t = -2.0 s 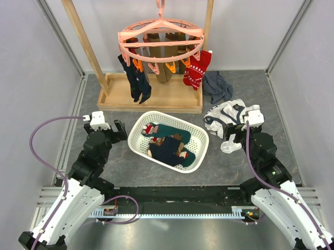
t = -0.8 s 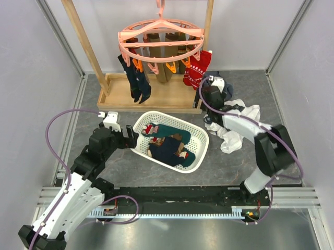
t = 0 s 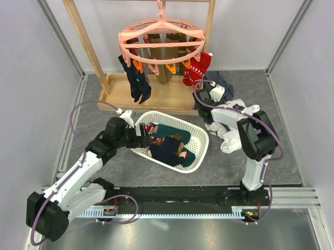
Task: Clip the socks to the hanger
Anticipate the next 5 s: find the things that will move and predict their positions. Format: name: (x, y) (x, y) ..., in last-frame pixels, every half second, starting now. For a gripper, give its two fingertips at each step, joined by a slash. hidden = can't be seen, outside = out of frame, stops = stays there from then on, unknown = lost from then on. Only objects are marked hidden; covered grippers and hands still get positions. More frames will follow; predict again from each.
wooden hanging rack: (146, 63) (158, 68) (169, 76) stops
pink round clip hanger: (162, 41) (172, 51) (182, 59) (184, 60) (184, 60) (184, 60) (184, 60) (184, 60) (184, 60) (183, 59) (181, 59)
white perforated basket: (168, 142) (168, 142) (162, 144) (147, 141) (143, 138) stops
navy sock with red and cream cuff: (167, 146) (167, 146) (161, 148) (146, 145) (141, 143) stops
navy sock with red and cream cuff: (168, 156) (168, 156) (162, 158) (147, 155) (142, 152) stops
white garment with dark trim: (232, 124) (236, 127) (238, 129) stops
blue-grey cloth: (218, 86) (228, 91) (232, 93) stops
robot's left gripper: (137, 140)/(152, 140) (141, 142)/(156, 141) (134, 140)/(150, 136) (117, 136)/(133, 131) (105, 119)/(122, 113) (106, 120)/(123, 117) (108, 119)/(125, 118) stops
robot's right gripper: (202, 106)/(216, 113) (206, 122)/(220, 131) (213, 135)/(228, 143) (217, 139)/(233, 147) (226, 117)/(243, 120) (214, 91)/(235, 84) (211, 90)/(230, 82) (201, 91)/(220, 83) (203, 88)/(219, 83) (205, 84)/(217, 81) (205, 84)/(210, 83)

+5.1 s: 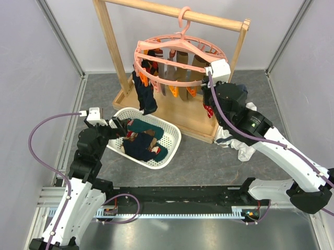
pink round clip hanger: (181, 59) (177, 56) (173, 54) (174, 54) (176, 55) (177, 55) stops
navy sock with red and cream cuff: (141, 142) (141, 142) (141, 142) (140, 142) (138, 141) (139, 137) (142, 131) (141, 141) (140, 145) stops
robot's left gripper: (109, 120)/(126, 119) (113, 123)/(130, 122) (125, 133)/(141, 130) (138, 134)/(150, 134) (144, 138)/(144, 138) (137, 116)/(137, 116) (145, 118)/(145, 118) (138, 140)/(139, 139) (127, 143)/(139, 139) (140, 132)/(150, 133) (139, 148)/(146, 149)
robot's right gripper: (204, 85)/(209, 83) (183, 92)/(188, 91) (175, 95)/(179, 93) (175, 95)/(179, 94) (178, 96)/(182, 94) (181, 95)/(185, 94) (182, 96)/(186, 94) (182, 97)/(187, 95) (184, 97)/(189, 96) stops

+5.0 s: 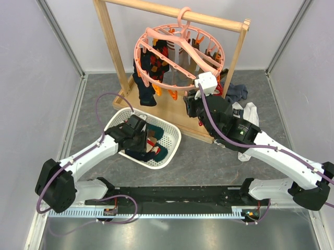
navy sock with red and cream cuff: (140, 145) (140, 145) (140, 145) (140, 145) (141, 141) (157, 129) (171, 124) (178, 120) stops
robot's left gripper: (139, 148)/(146, 149) (141, 137)/(148, 137) (144, 144)/(147, 144) (146, 144)/(146, 144) (142, 129)/(142, 129) (155, 116)/(155, 116) (173, 111)/(173, 111) (178, 104)/(178, 104) (179, 103)/(179, 103) stops

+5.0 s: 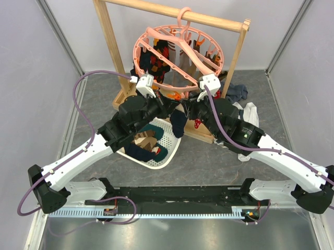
navy sock with red and cream cuff: (178, 118) (179, 118) (179, 119) (186, 114) (197, 115) (201, 108) (205, 112) (204, 108) (204, 110) (205, 106) (200, 109)
robot's left gripper: (179, 101)/(179, 101) (179, 102)/(179, 102) (180, 102)/(180, 102) (179, 104)/(181, 104) (168, 101)/(180, 103) (178, 93)/(191, 98) (186, 90)/(197, 97) (193, 91)/(200, 97) (197, 92)/(199, 94) (196, 95)/(198, 97) (193, 95)/(195, 97)
robot's right gripper: (182, 100)/(186, 98) (183, 100)/(187, 98) (183, 100)/(187, 99) (178, 107)/(193, 101) (182, 104)/(201, 95) (186, 98)/(205, 90) (185, 99)/(203, 91) (185, 99)/(202, 91) (184, 99)/(201, 92) (187, 91)/(200, 89) (184, 91)/(196, 88)

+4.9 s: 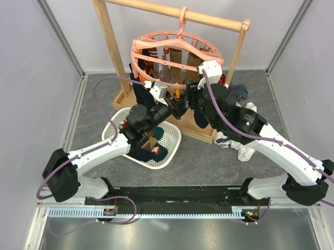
pink round clip hanger: (177, 58) (174, 57) (170, 55) (175, 54) stops
navy sock with red and cream cuff: (201, 109) (197, 107) (193, 105) (200, 105) stops
navy sock with red and cream cuff: (142, 152) (142, 152) (142, 152) (142, 152) (142, 152) (142, 152) (142, 152) (142, 151) (145, 143) (143, 136) (137, 141)
robot's left gripper: (194, 95)/(195, 97) (192, 95)/(194, 97) (186, 96)/(192, 100) (159, 113)/(171, 119) (141, 140)/(152, 138) (148, 146)/(157, 145) (155, 151)/(161, 152) (150, 149)/(155, 150) (151, 143)/(151, 143) (144, 125)/(144, 125) (130, 136)/(133, 134)
robot's right gripper: (185, 91)/(197, 89) (187, 89)/(192, 88) (188, 87)/(188, 87) (189, 88)/(189, 88) (189, 88)/(189, 88) (191, 88)/(191, 88) stops

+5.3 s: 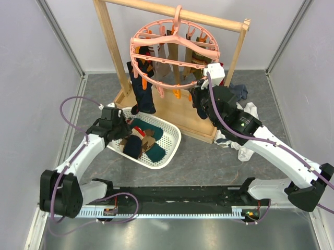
navy sock with red and cream cuff: (134, 143) (134, 143) (134, 143) (133, 141) (135, 130) (156, 123) (171, 118) (177, 115) (178, 115) (179, 115) (178, 110)
robot's left gripper: (124, 134)/(131, 131) (135, 127)/(141, 127) (137, 133)/(141, 134) (138, 130)/(138, 130) (136, 118)/(136, 118) (158, 109)/(158, 109) (174, 103)/(174, 103) (178, 98)/(178, 98) (180, 98)/(180, 98) (180, 99)/(180, 99) (181, 94)/(181, 94)
robot's right gripper: (193, 88)/(193, 88) (193, 88)/(193, 88) (193, 88)/(193, 88) (192, 88)/(192, 88) (191, 88)/(191, 88) (189, 89)/(189, 89) (187, 90)/(187, 90) stops

